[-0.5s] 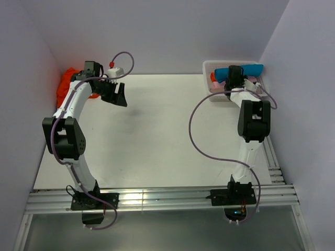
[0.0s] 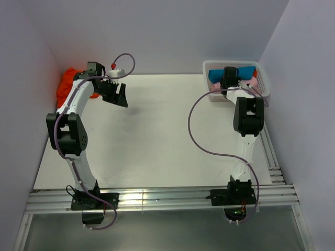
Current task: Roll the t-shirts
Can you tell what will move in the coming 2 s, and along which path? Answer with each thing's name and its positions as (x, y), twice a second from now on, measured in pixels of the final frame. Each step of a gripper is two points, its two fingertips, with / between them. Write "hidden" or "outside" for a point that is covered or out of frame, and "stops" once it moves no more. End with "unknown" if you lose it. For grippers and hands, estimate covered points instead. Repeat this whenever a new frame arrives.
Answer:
robot's left gripper: (119, 103)/(127, 106) (119, 101)/(128, 104) (120, 99)/(129, 102) (118, 98)/(127, 101) (101, 107)/(112, 110)
robot's right gripper: (226, 76)/(225, 77) (226, 74)/(223, 81) (232, 70)/(227, 83) (230, 67)/(228, 81) (200, 86)/(209, 99)

